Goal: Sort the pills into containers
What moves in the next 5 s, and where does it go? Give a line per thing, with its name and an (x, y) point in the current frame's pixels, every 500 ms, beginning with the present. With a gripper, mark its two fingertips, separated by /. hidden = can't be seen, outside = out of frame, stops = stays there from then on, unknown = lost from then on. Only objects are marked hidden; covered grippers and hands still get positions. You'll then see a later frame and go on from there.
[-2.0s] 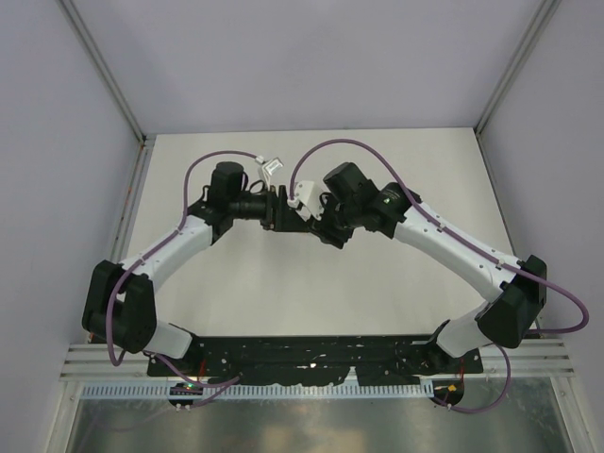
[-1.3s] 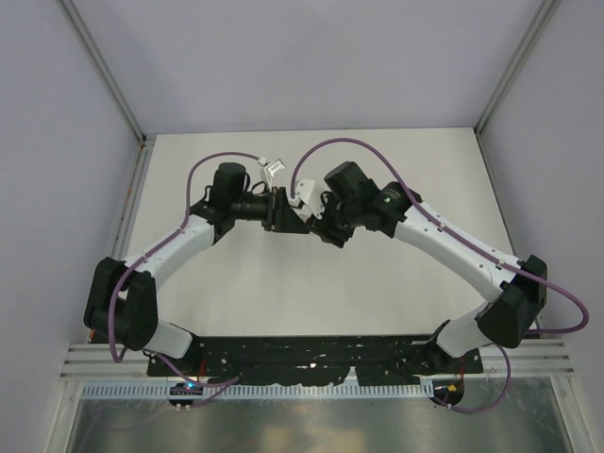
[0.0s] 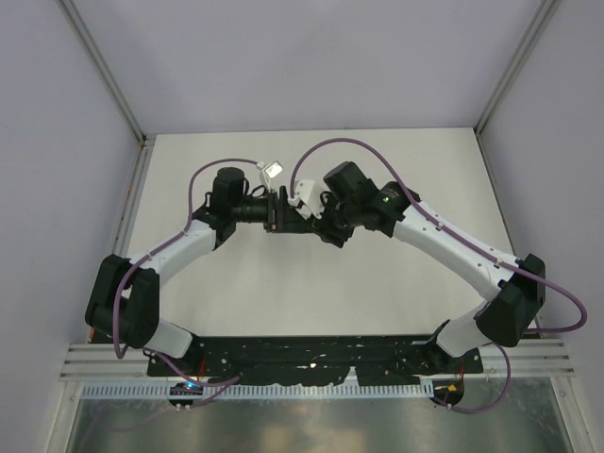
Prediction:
clear pill organizer box: hidden hidden (341, 215) (381, 227) hidden hidden hidden (367, 228) (344, 230) (322, 231) (310, 229)
robot's left gripper: (305, 229)/(313, 228) (299, 225)/(307, 224) (278, 211)/(294, 215) (267, 210)/(286, 220) (262, 212)/(282, 224) (263, 213)/(283, 225) (263, 215)/(283, 225) (261, 215)/(282, 226) (253, 215)/(275, 226) (265, 230)/(284, 232) (286, 221)/(298, 218)
robot's right gripper: (324, 239)/(330, 223) (325, 238)/(331, 222) (348, 232)/(356, 219) (390, 247)/(401, 237) (416, 249)/(428, 243) (424, 246)/(436, 240) (419, 246)/(430, 239) (373, 241)/(381, 229) (346, 240)/(350, 228) (330, 245)/(333, 231) (316, 241)/(320, 226)

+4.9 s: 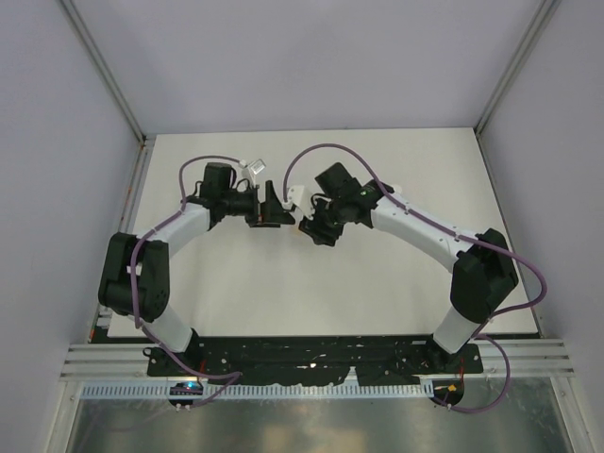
robot's left gripper: (281, 224)/(295, 220) (296, 225)/(303, 223) (301, 226)/(303, 225) (302, 229)/(304, 228) (301, 228)/(303, 228) (300, 230)/(301, 231) (302, 230)/(302, 231) (302, 230)/(303, 231) (302, 233)/(303, 234) (301, 231)/(302, 232) (300, 227)/(302, 228)
robot's right gripper: (317, 242)/(321, 227) (316, 240)/(320, 226) (318, 241)/(322, 227) (315, 247)/(325, 220) (321, 243)/(331, 215) (317, 246)/(324, 223) (314, 250)/(318, 235) (315, 250)/(317, 241) (318, 249)/(324, 229) (345, 209)/(367, 182) (372, 203)/(403, 181)

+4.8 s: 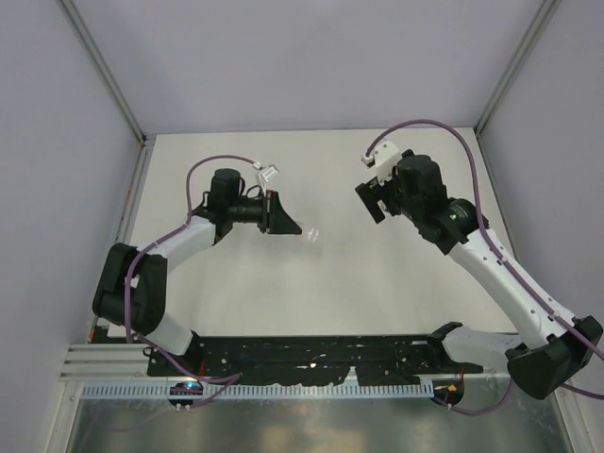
robot's left gripper: (299, 229)/(302, 230) (303, 225)/(305, 224) (305, 221)/(308, 219) (306, 215)/(309, 213) (307, 226)/(311, 224) (309, 228)/(313, 226) (309, 228)/(315, 225) (306, 232)/(314, 228) (301, 231)/(311, 227) (297, 229)/(309, 226) (284, 212)/(302, 213)
robot's right gripper: (372, 201)/(402, 178) (365, 215)/(393, 193) (358, 218)/(385, 196) (359, 221)/(385, 198) (358, 223)/(383, 200) (358, 223)/(383, 200) (358, 224)/(383, 200) (358, 227)/(382, 203) stops

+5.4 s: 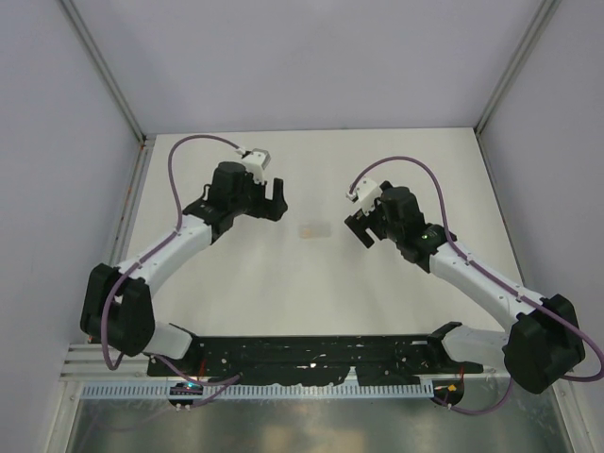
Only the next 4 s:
robot's left gripper: (260, 198)/(287, 206) (229, 188)/(261, 201) (201, 191)/(237, 205) (191, 197)/(229, 208) (194, 198)/(231, 203) (191, 200)/(228, 203) (194, 203)/(230, 206) stops
robot's right gripper: (360, 228)/(384, 205) (363, 224)/(388, 202) (371, 218)/(399, 199) (395, 202)/(428, 192) (396, 202)/(431, 191) (403, 203)/(439, 194) (412, 203)/(449, 195) stops

